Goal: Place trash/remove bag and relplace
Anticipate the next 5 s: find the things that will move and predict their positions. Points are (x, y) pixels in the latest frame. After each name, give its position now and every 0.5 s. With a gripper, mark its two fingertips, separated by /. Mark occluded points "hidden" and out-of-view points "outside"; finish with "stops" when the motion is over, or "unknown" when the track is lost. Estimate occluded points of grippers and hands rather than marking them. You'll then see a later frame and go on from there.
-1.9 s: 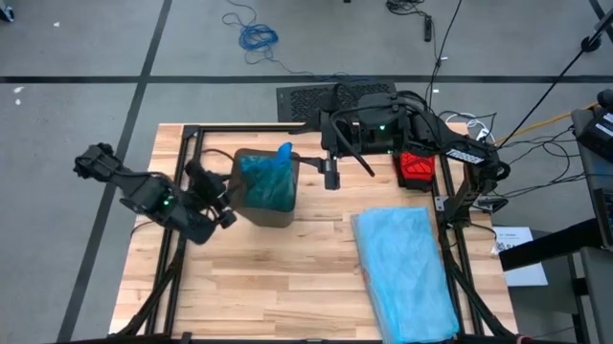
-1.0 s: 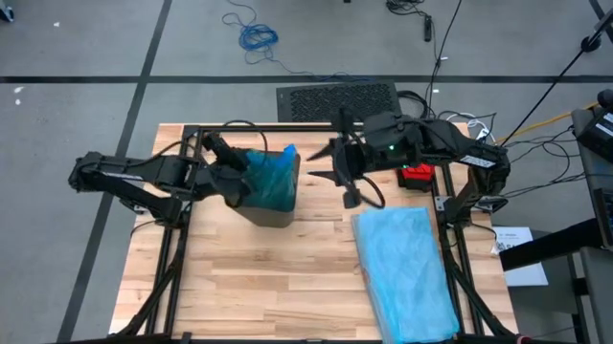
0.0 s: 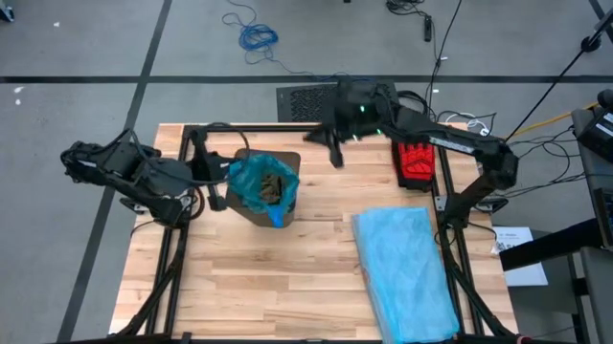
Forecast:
teal trash bag with blue drawstrings: (265, 185) (269, 191) (270, 196) (271, 196) (271, 196) (271, 198) (270, 199) (270, 195) (271, 191) (272, 187) (273, 185)
robot's left gripper: (243, 159)/(243, 159) (255, 171)/(255, 171) (256, 176)/(256, 176) (256, 189)/(256, 189) (259, 195)/(259, 195) (259, 195)/(259, 195) (258, 194)/(258, 194) (257, 188)/(257, 188) (254, 179)/(254, 179) (251, 166)/(251, 166) (251, 167)/(251, 167)
robot's right gripper: (303, 141)/(303, 141) (279, 151)/(279, 151) (276, 193)/(276, 193) (295, 160)/(295, 160) (295, 154)/(295, 154) (285, 172)/(280, 169) (283, 185)/(279, 182) (275, 176)/(275, 176) (292, 162)/(292, 162) (292, 164)/(292, 158) (286, 150)/(286, 141)

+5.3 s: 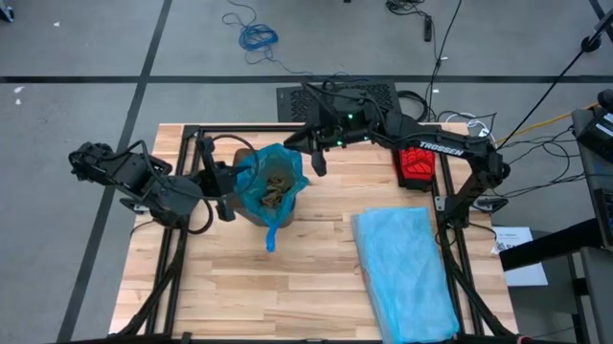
teal trash bag with blue drawstrings: (272, 184) (272, 184) (272, 184) (271, 185) (270, 188) (269, 190) (269, 193) stops
robot's left gripper: (251, 167)/(251, 167) (251, 168)/(251, 168) (251, 168)/(251, 168) (251, 167)/(252, 169) (248, 155)/(252, 167) (230, 149)/(235, 161) (230, 150)/(234, 162) (257, 166)/(259, 178) (285, 163)/(284, 174) (305, 175)/(304, 183) (303, 177)/(303, 177)
robot's right gripper: (284, 145)/(284, 143) (284, 150)/(285, 141) (282, 153)/(282, 147) (282, 148)/(282, 148) (284, 157)/(284, 157) (288, 163)/(288, 163) (291, 155)/(291, 155) (291, 158)/(291, 158) (290, 169)/(290, 169) (291, 170)/(291, 170) (294, 160)/(294, 160)

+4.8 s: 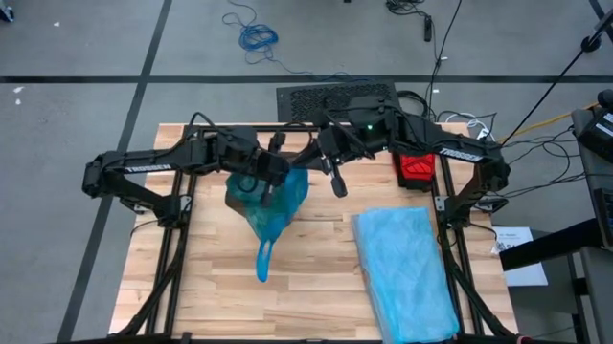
robot's left gripper: (304, 178)/(304, 178) (302, 174)/(302, 174) (299, 173)/(299, 173) (295, 171)/(295, 171) (284, 166)/(284, 166) (283, 166)/(283, 166) (283, 165)/(283, 165) (284, 164)/(284, 164) (287, 167)/(287, 167) (291, 172)/(291, 172) (293, 175)/(293, 175)
robot's right gripper: (291, 166)/(291, 166) (298, 152)/(298, 152) (308, 139)/(308, 139) (327, 136)/(327, 131) (334, 191)/(328, 175) (307, 170)/(307, 158) (302, 182)/(301, 167) (291, 175)/(291, 174) (289, 160)/(289, 160) (287, 160)/(287, 160) (296, 149)/(296, 149)

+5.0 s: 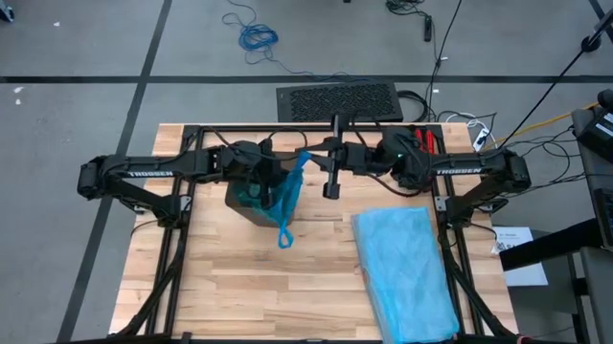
teal trash bag with blue drawstrings: (267, 189) (268, 188) (271, 184) (271, 175) (271, 177) (270, 180) (271, 180) (268, 173) (261, 161) (245, 137) (227, 112)
robot's left gripper: (293, 175)/(293, 175) (293, 170)/(293, 170) (291, 151)/(291, 151) (284, 129)/(284, 129) (283, 135)/(283, 135) (280, 143)/(281, 152) (294, 148)/(295, 152) (277, 126)/(277, 126) (258, 109)/(258, 109) (229, 70)/(229, 70) (191, 42)/(191, 42)
robot's right gripper: (296, 149)/(296, 149) (298, 146)/(299, 136) (311, 152)/(313, 128) (333, 145)/(335, 120) (316, 154)/(318, 130) (317, 153)/(319, 130) (317, 155)/(318, 132) (317, 153)/(319, 129) (327, 121)/(338, 99) stops

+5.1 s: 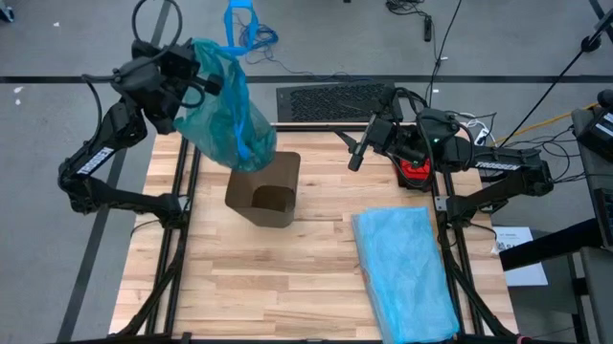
teal trash bag with blue drawstrings: (225, 109) (214, 83) (221, 99) (230, 118) (238, 136) (228, 139) (225, 139) stops
robot's left gripper: (191, 40)/(191, 40) (189, 31)/(189, 31) (211, 57)/(211, 57) (213, 84)/(213, 84) (203, 115)/(203, 115) (181, 107)/(181, 107) (186, 111)/(186, 111) (193, 112)/(199, 115) (184, 104)/(191, 106) (176, 105)/(184, 108) (208, 131)/(210, 132)
robot's right gripper: (327, 123)/(337, 101) (327, 123)/(337, 102) (327, 125)/(336, 104) (326, 129)/(335, 107) (326, 130)/(334, 109) (326, 131)/(334, 110) (326, 132)/(334, 111) (326, 138)/(333, 117) stops

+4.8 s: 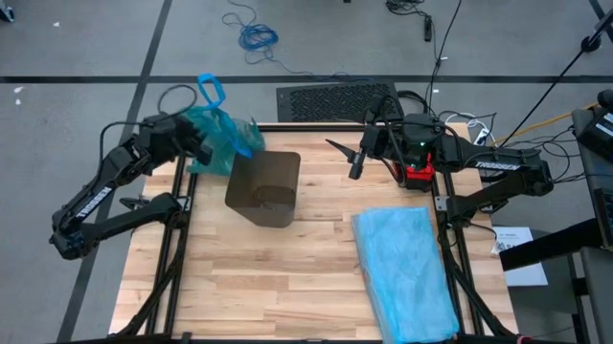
brown plastic trash bin: (263, 187) (263, 187) (263, 187) (263, 187) (263, 187) (263, 187) (263, 187) (276, 193) (291, 199) (306, 206) (311, 209)
robot's left gripper: (201, 129)/(207, 133) (225, 131)/(225, 131) (221, 138)/(221, 138) (222, 150)/(222, 150) (219, 158)/(219, 158) (228, 151)/(228, 151) (223, 138)/(223, 138) (233, 156)/(233, 156) (258, 177)/(258, 177) (277, 193)/(277, 193) (277, 195)/(277, 195)
robot's right gripper: (326, 138)/(333, 117) (326, 138)/(333, 117) (326, 138)/(333, 117) (326, 138)/(333, 117) (328, 147)/(334, 127) (332, 154)/(337, 134) (332, 153)/(337, 135) (342, 146)/(342, 146) (345, 180)/(345, 180) (362, 222)/(362, 222) (363, 244)/(366, 238)

